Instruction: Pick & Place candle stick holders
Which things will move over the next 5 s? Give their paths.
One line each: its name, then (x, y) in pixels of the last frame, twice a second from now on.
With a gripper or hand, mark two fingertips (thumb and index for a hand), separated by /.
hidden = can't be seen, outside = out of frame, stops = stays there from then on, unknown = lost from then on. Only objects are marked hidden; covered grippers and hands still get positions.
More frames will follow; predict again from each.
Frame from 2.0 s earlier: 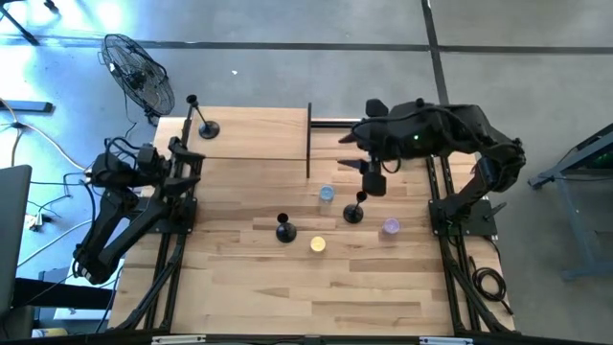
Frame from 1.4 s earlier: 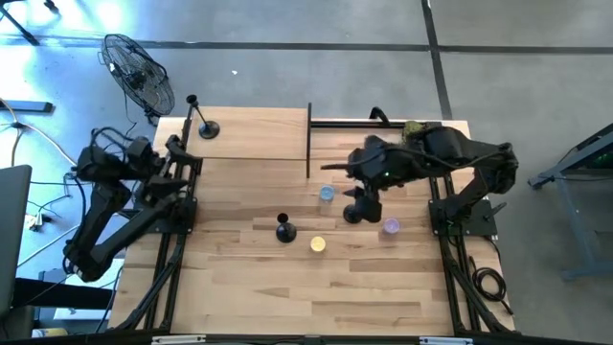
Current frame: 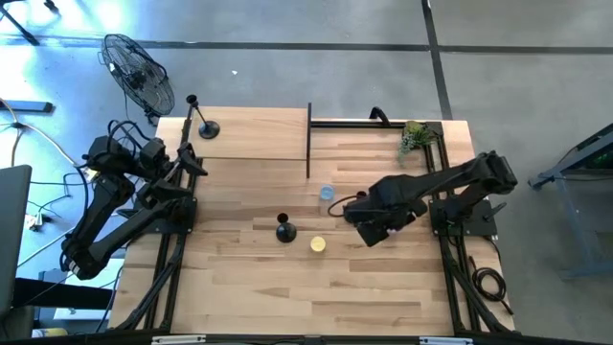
hand on the left: outside outside outside outside outside outside (453, 82)/(447, 87) (494, 139)/(488, 145) (544, 221)/(535, 226) outside outside
robot's right gripper: (388, 234)/(400, 227) (381, 235)/(395, 227) (375, 236)/(395, 222) (379, 235)/(398, 222) (385, 237)/(401, 222) (386, 233)/(400, 217) (382, 234)/(395, 219) (382, 238)/(396, 223) (380, 243)/(394, 228) stops

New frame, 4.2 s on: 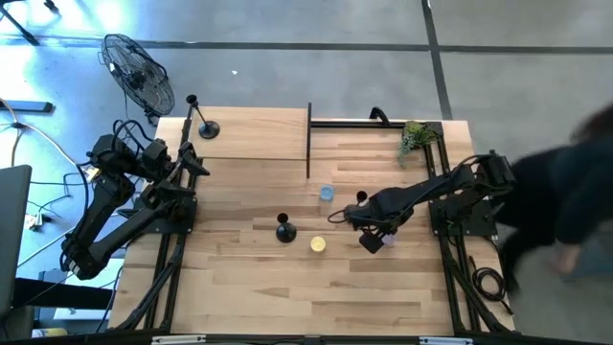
purple candle in glass: (387, 236) (388, 236) (387, 237) (387, 237) (386, 236) (386, 236) (387, 236) (387, 237) hidden (329, 196) (318, 193)
robot's left gripper: (210, 174)/(196, 192) (209, 178)/(194, 196) (209, 178)/(194, 196) (209, 178)/(194, 196) (209, 177)/(195, 195) (210, 176)/(196, 193) (210, 176)/(195, 193) (209, 176)/(195, 193) (210, 176)/(195, 193) (209, 179)/(194, 194) (211, 162)/(201, 179)
robot's right gripper: (379, 242)/(394, 227) (379, 243)/(394, 229) (380, 245)/(395, 230) (385, 250)/(401, 237) (380, 249)/(396, 238) (379, 245)/(394, 234) (381, 245)/(392, 238) (381, 251)/(392, 244) (361, 246)/(371, 237) (331, 223)/(341, 212) (311, 205)/(319, 193)

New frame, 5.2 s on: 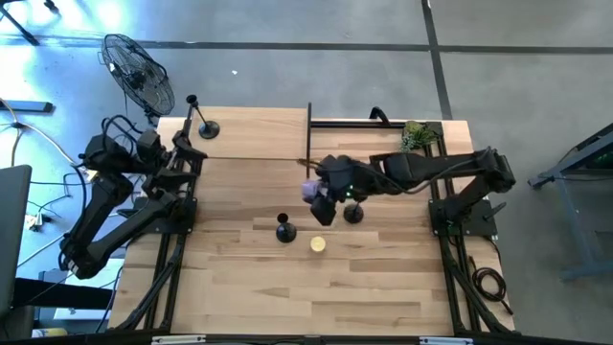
purple candle in glass: (311, 191) (304, 182) (301, 176) (297, 169) stops
robot's left gripper: (208, 156)/(199, 174) (216, 131)/(208, 149) (231, 123)/(226, 142) (248, 120)/(250, 144) (279, 141)/(282, 162) (284, 153)/(286, 173) (286, 158)/(287, 179) (291, 161)/(292, 181) (296, 162)/(297, 182) (297, 160)/(298, 181) (301, 164)/(302, 182)
robot's right gripper: (304, 199)/(311, 187) (296, 192)/(300, 178) (294, 185)/(297, 172) (287, 180)/(289, 168) stops

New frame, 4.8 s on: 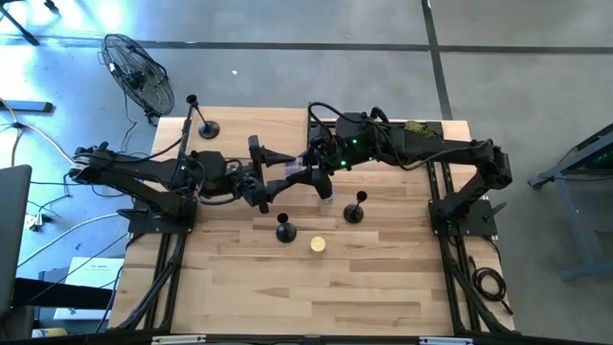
purple candle in glass: (296, 168) (296, 168) (296, 168) (296, 168) (296, 168) (292, 166) (277, 158) (263, 151) (245, 145) (232, 127) (210, 97)
robot's left gripper: (297, 160)/(298, 181) (301, 162)/(303, 179) (301, 160)/(302, 177) (300, 158)/(302, 175) (300, 158)/(301, 174) (299, 157)/(301, 172) (296, 153)/(299, 168) (282, 143)/(287, 160) (248, 134)/(252, 154) (234, 117)/(233, 134) (210, 81)/(211, 98)
robot's right gripper: (287, 178)/(288, 166) (287, 179)/(289, 167) (287, 179)/(288, 167) (287, 178)/(288, 166) (287, 179)/(288, 167) (286, 180)/(288, 165) (290, 174)/(291, 159) (303, 162)/(305, 143) (303, 160)/(306, 137) (303, 163)/(305, 140) (303, 180)/(306, 156)

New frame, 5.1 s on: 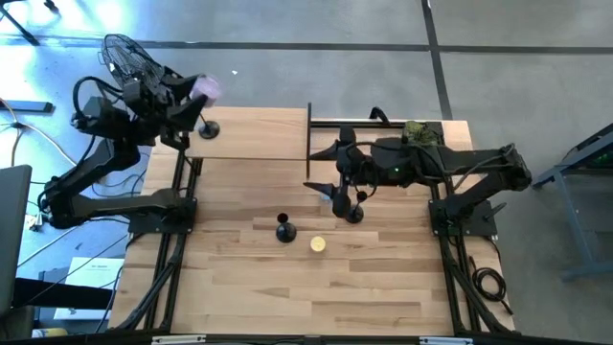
purple candle in glass: (205, 91) (211, 93) (215, 94) (223, 100) (244, 110) (255, 117) (258, 120) (262, 122) (265, 122) (268, 124) (271, 127)
robot's left gripper: (206, 77)/(207, 93) (220, 83)/(219, 99) (217, 78)/(210, 91) (227, 86)/(217, 101) (249, 96)/(238, 109) (261, 107)/(248, 119) (263, 109)/(251, 120) (265, 110)/(253, 121) (272, 112)/(259, 122) stops
robot's right gripper: (304, 183)/(307, 159) (307, 194)/(311, 169) (317, 166)/(325, 143) (314, 144)/(322, 126) (293, 152)/(298, 137) (288, 153)/(293, 136) (286, 142)/(294, 121) (284, 149)/(290, 129) (272, 145)/(278, 129) stops

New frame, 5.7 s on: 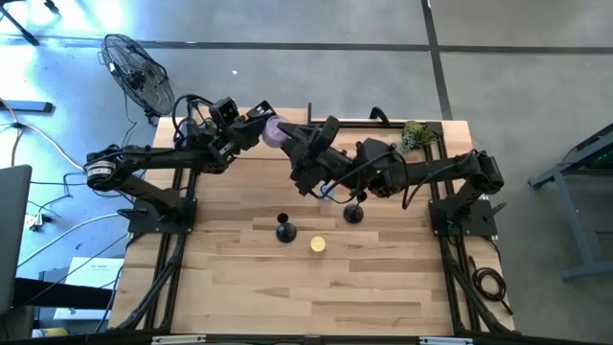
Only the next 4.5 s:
purple candle in glass: (276, 131) (284, 125) (289, 127) (291, 134) (292, 141) (291, 152) stops
robot's left gripper: (271, 120)/(266, 124) (262, 132)/(261, 133) (259, 146)/(257, 147) (253, 132)/(251, 140) (257, 140)/(244, 163) (263, 133)/(252, 158) (281, 137)/(267, 159) (291, 141)/(276, 161) (294, 145)/(275, 164) (302, 155)/(284, 174)
robot's right gripper: (274, 133)/(279, 123) (283, 121)/(288, 112) (287, 130)/(292, 120) (291, 134)/(295, 124) (289, 144)/(293, 135) (289, 154)/(293, 143) stops

